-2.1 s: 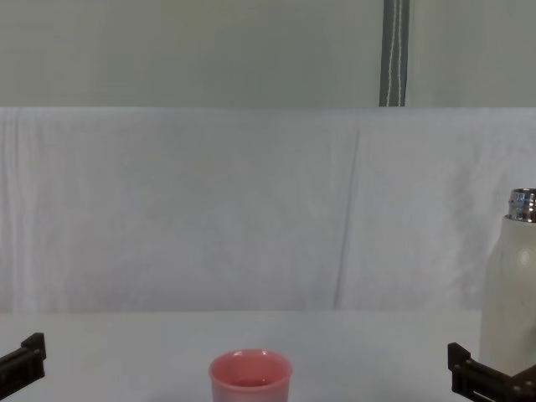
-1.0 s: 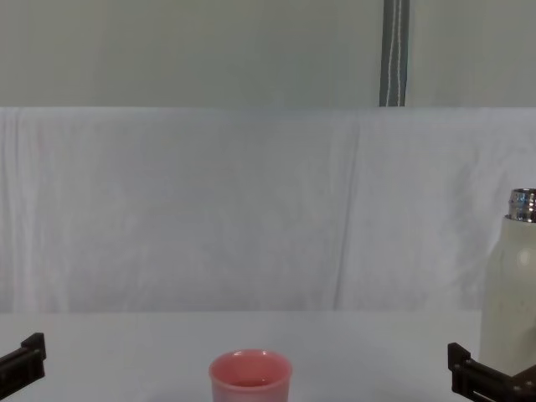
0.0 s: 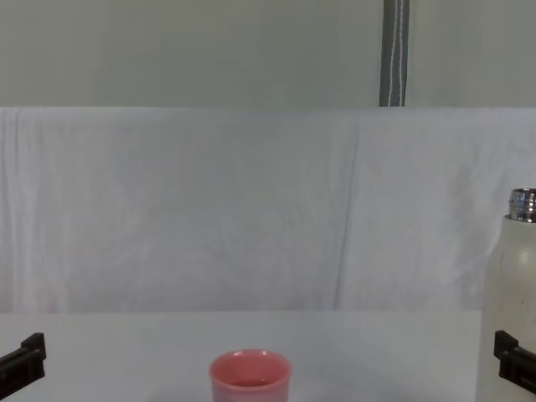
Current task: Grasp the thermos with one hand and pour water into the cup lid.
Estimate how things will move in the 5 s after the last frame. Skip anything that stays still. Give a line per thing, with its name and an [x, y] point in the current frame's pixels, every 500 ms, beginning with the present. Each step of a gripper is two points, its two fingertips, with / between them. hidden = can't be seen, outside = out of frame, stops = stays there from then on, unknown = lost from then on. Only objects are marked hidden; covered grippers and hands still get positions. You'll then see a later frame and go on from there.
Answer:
cream thermos bottle: [520, 323] [520, 323] [520, 323] [517, 323] [509, 323] [504, 323] [502, 322] [503, 321] [504, 305] [488, 260] [458, 225]
robot's right gripper: [498, 331]/outside [500, 331]/outside [494, 325]/outside [484, 320]/outside [470, 317]/outside [457, 315]/[528, 310] [452, 314]/[522, 309] [455, 314]/[522, 310] [461, 293]/[528, 290] [441, 252]/[503, 238] [410, 219]/[467, 191]

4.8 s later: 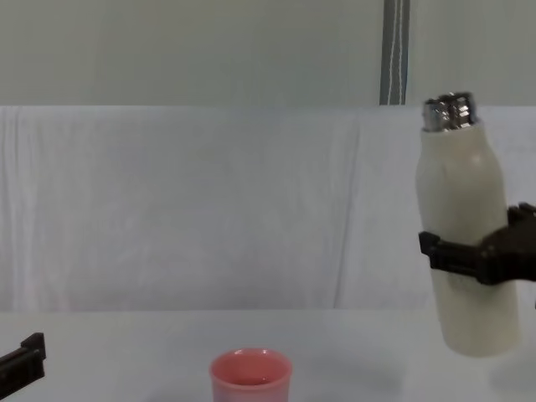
cream thermos bottle: [466, 231] [445, 215] [427, 234] [411, 253] [396, 265] [386, 284] [387, 300] [384, 307] [378, 316] [377, 309] [374, 304]
robot's right gripper: [419, 231]/[478, 206] [399, 225]/[452, 189] [385, 248]/[433, 204] [372, 275]/[411, 219] [360, 292]/[392, 229] [359, 310]/[384, 241] [362, 334]/[384, 262] [361, 340]/[379, 267] [358, 349]/[371, 275] [361, 347]/[368, 272] [358, 341]/[362, 266]

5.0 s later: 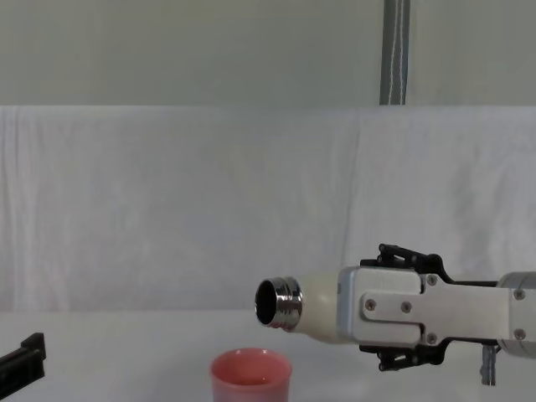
cream thermos bottle: [374, 304] [371, 300] [367, 296] [367, 295] [367, 295] [367, 294] [369, 293] [370, 290] [369, 286] [368, 282] [367, 278]
robot's right gripper: [358, 341]/[362, 266] [356, 336]/[358, 261] [352, 330]/[352, 256] [355, 332]/[353, 257] [355, 330]/[352, 255] [356, 329]/[352, 254] [357, 327]/[352, 253] [358, 324]/[352, 250] [358, 322]/[353, 248] [356, 315]/[351, 241] [355, 311]/[349, 238]

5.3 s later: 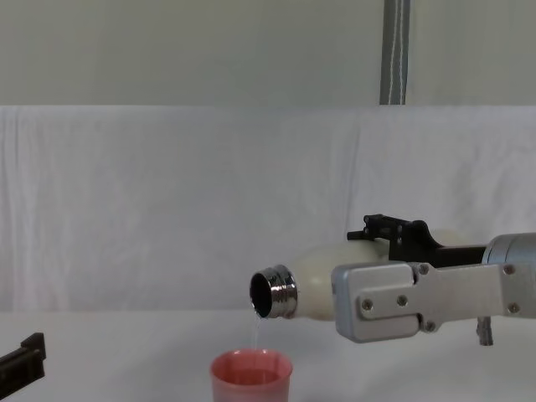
cream thermos bottle: [366, 276] [362, 274] [362, 271] [364, 267] [366, 263] [375, 236] [394, 207] [425, 204] [458, 211] [487, 240] [494, 276]
robot's right gripper: [355, 311]/[349, 237] [351, 308]/[344, 235] [351, 307]/[344, 234] [352, 309]/[346, 235] [349, 301]/[352, 227] [346, 267]/[372, 198] [355, 226]/[399, 174] [377, 210]/[429, 176] [413, 211]/[468, 188] [443, 237]/[501, 222] [449, 267]/[508, 256]

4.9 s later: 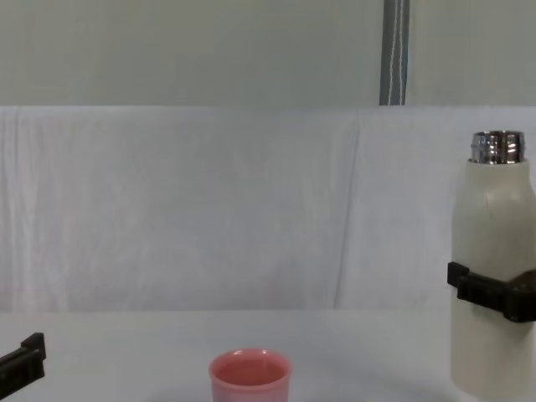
cream thermos bottle: [493, 271] [496, 296] [492, 305] [489, 314] [486, 318] stops
robot's right gripper: [449, 263]/[508, 252] [451, 288]/[511, 277] [449, 295]/[508, 286] [443, 302]/[502, 293] [441, 305]/[499, 297] [441, 306]/[500, 298] [440, 307]/[502, 298] [440, 307]/[502, 298] [440, 307]/[502, 298] [445, 301]/[507, 294] [450, 300]/[513, 294]

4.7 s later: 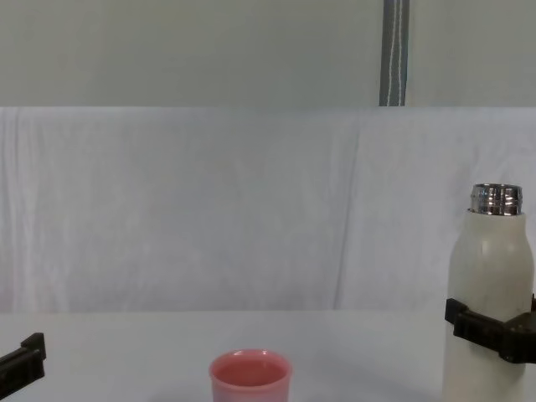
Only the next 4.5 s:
robot's right gripper: [446, 300]/[508, 292] [453, 303]/[516, 297] [462, 309]/[527, 303] [478, 321]/outside [482, 337]/outside [448, 352]/[518, 338] [439, 367]/[510, 352] stops

